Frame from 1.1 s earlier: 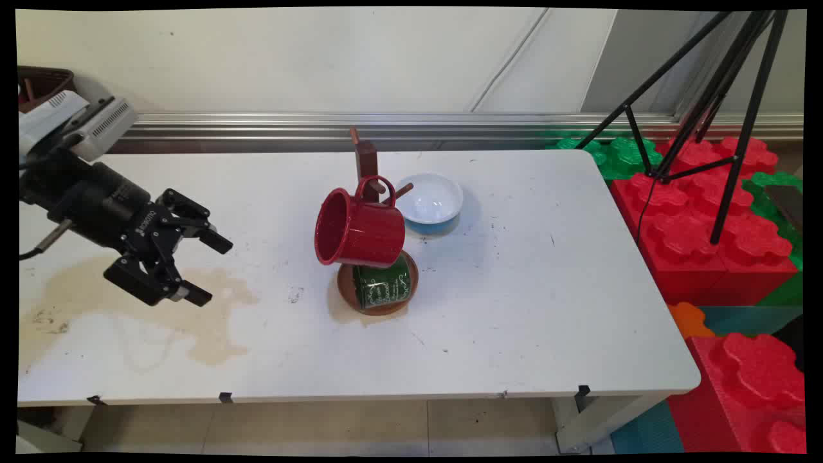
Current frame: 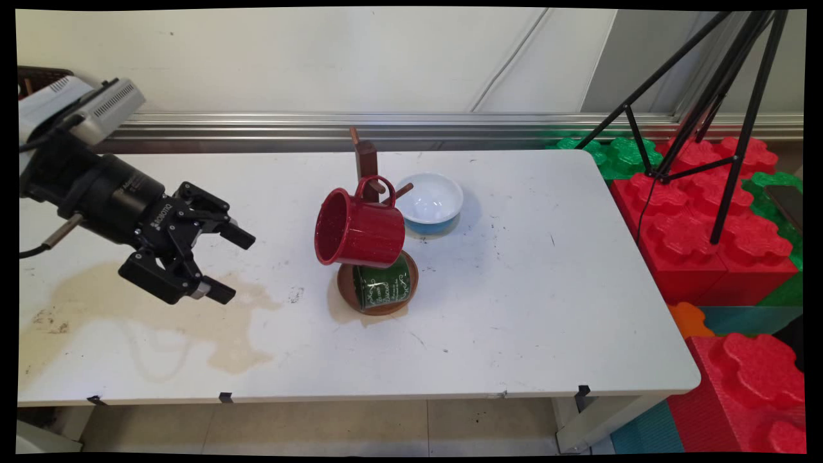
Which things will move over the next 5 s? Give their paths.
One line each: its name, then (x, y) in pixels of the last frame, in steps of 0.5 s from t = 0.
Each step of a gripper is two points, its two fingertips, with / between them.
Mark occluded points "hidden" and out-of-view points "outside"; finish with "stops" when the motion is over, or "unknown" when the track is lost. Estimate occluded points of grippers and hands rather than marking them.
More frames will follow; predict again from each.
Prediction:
red mug: (361, 228) (361, 228) (361, 228) (361, 228) (361, 228) (365, 227) (375, 224) (378, 221) (383, 220) (381, 226) (360, 239)
black robot gripper: (252, 243)/(231, 297) (270, 232)/(252, 284) (296, 220)/(282, 273) (324, 218)/(316, 271) (345, 221)/(343, 275) (357, 229)/(360, 267) (367, 242)/(368, 250) (368, 240)/(370, 248) (370, 238)/(372, 246) (365, 248)/(365, 256) (341, 262)/(339, 270)

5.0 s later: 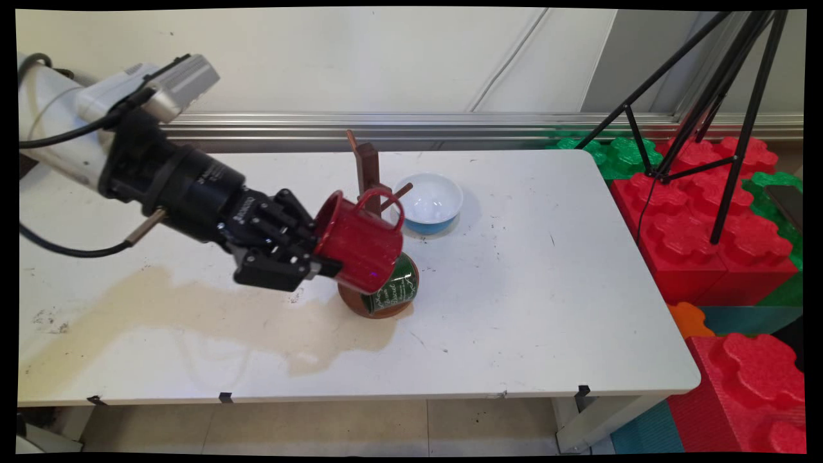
red mug: (360, 239) (332, 234) (304, 228) (277, 222) (267, 217) (260, 216) (254, 220) (249, 223) (249, 227) (250, 230) (247, 238)
black robot gripper: (341, 262)/(339, 270) (314, 254)/(313, 262) (287, 247)/(286, 253) (262, 239)/(261, 245) (255, 234)/(253, 241) (248, 233)/(247, 239) (243, 235)/(242, 240) (238, 237)/(237, 242) (238, 241)/(237, 246) (239, 243)/(237, 251) (243, 237)/(233, 261)

